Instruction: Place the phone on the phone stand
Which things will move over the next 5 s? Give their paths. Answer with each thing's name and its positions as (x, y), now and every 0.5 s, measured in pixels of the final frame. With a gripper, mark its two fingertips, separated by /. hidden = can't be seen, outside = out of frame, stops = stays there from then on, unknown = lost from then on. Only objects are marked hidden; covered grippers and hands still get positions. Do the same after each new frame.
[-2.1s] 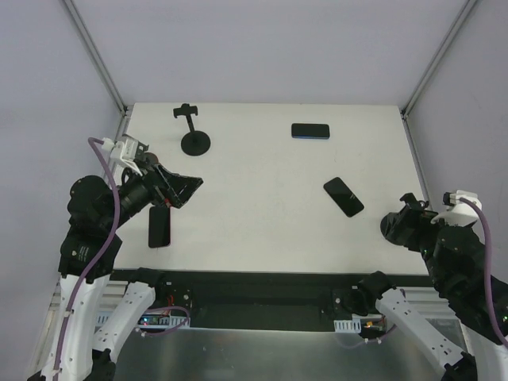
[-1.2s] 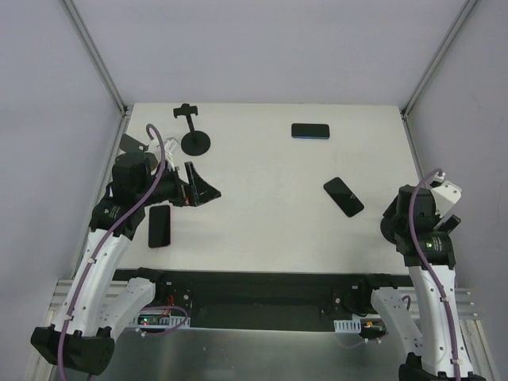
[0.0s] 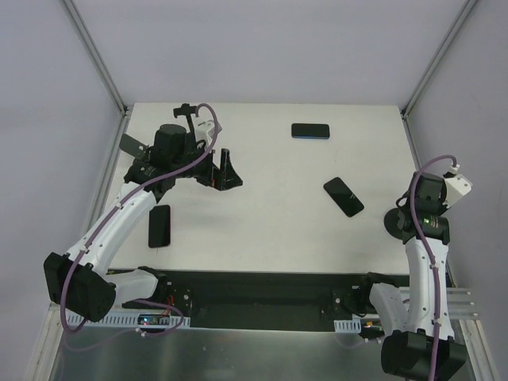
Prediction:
black round-base phone stand: (405, 217) (349, 213) (302, 213) (283, 218) stops
robot's right gripper: (424, 211)/(424, 212) (394, 196)/(395, 196) (309, 206)/(310, 205) (301, 204)/(302, 203) (293, 201)/(309, 199) (320, 185)/(351, 185) (348, 178)/(372, 189) (341, 173)/(361, 185) (332, 186)/(352, 198) (325, 198)/(350, 203) (335, 201)/(345, 202)

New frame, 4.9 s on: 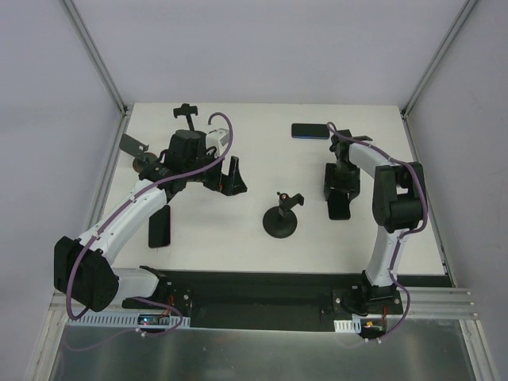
black phone: (338, 199) (337, 202) (337, 202) (337, 202) (337, 203) (337, 206) (337, 209) (338, 208) (342, 199) (347, 182) (347, 184)
robot's left gripper: (228, 179)/(248, 188) (230, 180)/(249, 189) (230, 180)/(249, 189) (230, 182)/(250, 191) (230, 183)/(249, 192) (230, 184)/(249, 193) (231, 185)/(250, 194) (231, 185)/(250, 194) (231, 180)/(250, 191) (265, 168)/(278, 187) (322, 179)/(339, 199)
robot's right gripper: (331, 199)/(347, 201) (336, 203)/(343, 204) (326, 190)/(350, 195) (327, 192)/(351, 197) (328, 195)/(347, 199) (327, 197)/(346, 200) (329, 197)/(347, 201) (330, 198)/(349, 201) (335, 188)/(354, 190) (340, 171)/(361, 172) (341, 176)/(360, 177)

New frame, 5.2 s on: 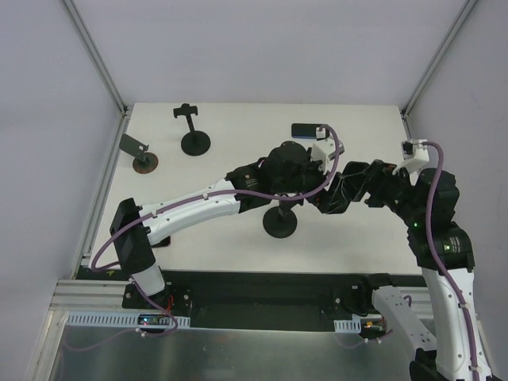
black phone: (347, 187) (337, 192) (315, 195) (310, 194) (323, 201) (321, 208) (317, 212) (271, 224) (239, 233) (235, 236) (236, 237)
robot's left gripper: (330, 183)/(347, 201) (342, 196)/(343, 197) (314, 206)/(314, 207) (316, 201)/(316, 202) (329, 208)/(329, 208) (327, 196)/(330, 202) (329, 196)/(330, 197) (259, 206)/(260, 207) (243, 218)/(244, 219) (239, 222)/(240, 223) (241, 222)/(242, 223)
robot's right gripper: (341, 178)/(359, 180) (344, 183)/(366, 185) (322, 213)/(337, 203) (319, 220)/(320, 207) (315, 220)/(315, 219) (314, 226)/(314, 226) (314, 233)/(313, 227) (308, 220)/(325, 215) (298, 222)/(320, 212) (298, 200)/(305, 196) (298, 200)/(302, 197)

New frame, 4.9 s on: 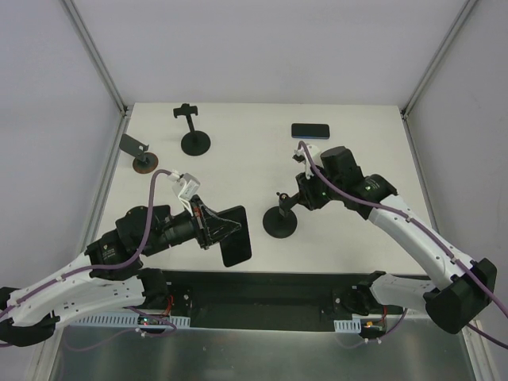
black phone: (234, 237) (243, 235) (264, 228) (296, 217) (293, 215) (291, 214) (286, 208) (277, 199) (266, 194) (263, 208) (262, 210)
black round-base phone stand: (282, 216) (280, 217) (273, 221) (266, 228) (265, 233) (265, 234) (273, 221) (274, 208) (262, 207) (261, 219) (262, 221)
robot's left gripper: (240, 222)/(241, 223) (246, 222)/(247, 223) (273, 218)/(274, 220) (304, 218)/(304, 220) (299, 217)/(299, 219) (297, 214)/(297, 216) (285, 197)/(286, 199) (287, 193)/(288, 194) (269, 185)/(271, 186) (270, 204)/(271, 206) (248, 192)/(260, 216)
robot's right gripper: (299, 201)/(303, 197) (297, 201)/(299, 199) (289, 205)/(291, 203) (284, 210)/(286, 208) (284, 212)/(285, 210) (285, 213)/(286, 211) (286, 202)/(288, 200) (299, 207)/(301, 206) (285, 221)/(311, 205) (280, 237)/(297, 217) (271, 220)/(288, 200)

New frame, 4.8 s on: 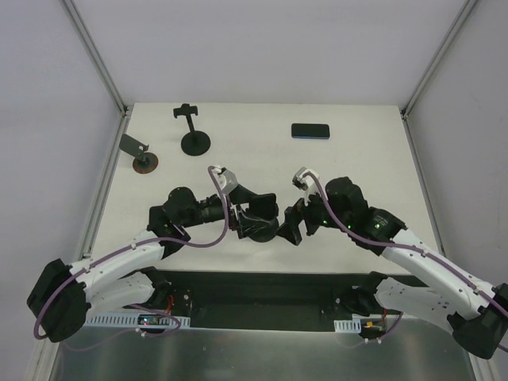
black phone: (263, 209) (261, 211) (256, 205) (358, 152) (388, 112) (387, 107) (387, 107) hidden (387, 107) stops
black round-base phone stand: (262, 221) (261, 221) (261, 225) (363, 176) (384, 140) (383, 135) stops
robot's left gripper: (262, 197)/(270, 220) (221, 205)/(234, 229) (222, 205)/(238, 227) (218, 186)/(239, 205) (229, 190)/(250, 207) (235, 187)/(255, 206) (234, 187)/(253, 207) (228, 192)/(246, 207) (200, 160)/(224, 157) (180, 113)/(195, 114) (166, 111)/(179, 112)
robot's right gripper: (276, 231)/(293, 212) (257, 213)/(266, 196) (260, 201)/(261, 200) (354, 146)/(356, 146) (393, 107)/(395, 107) (393, 103)/(395, 103) (383, 98)/(408, 98) (365, 113)/(396, 117) (299, 205)/(326, 203) (307, 217)/(332, 212) (310, 224)/(335, 217)

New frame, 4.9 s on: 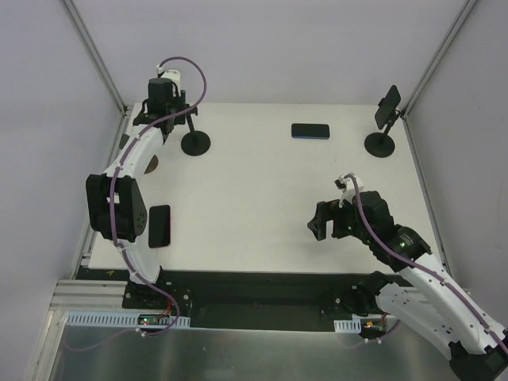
black round-base phone stand: (193, 133) (191, 129) (202, 139) (238, 174) (262, 199) (261, 197) stops
blue-edged phone: (310, 131) (310, 131) (310, 131) (310, 131) (310, 131) (310, 131) (310, 131) (311, 132) (313, 136) (324, 150) (327, 155)
robot's left gripper: (167, 112)/(180, 113) (177, 106)/(179, 106) (183, 121)/(184, 121) (224, 152)/(225, 152) (243, 178)/(245, 178) (238, 178)/(262, 176) (217, 185)/(242, 189) (220, 199)/(241, 206) (218, 204)/(239, 210) (219, 207)/(239, 212) (220, 210)/(239, 214)
robot's right gripper: (310, 224)/(335, 216) (310, 225)/(335, 218) (310, 227)/(335, 220) (309, 231)/(334, 226) (314, 221)/(339, 223) (315, 168)/(338, 178) (306, 115)/(315, 122) (300, 110)/(304, 115) (298, 116)/(303, 123) (302, 150)/(315, 158) (314, 145)/(338, 146)

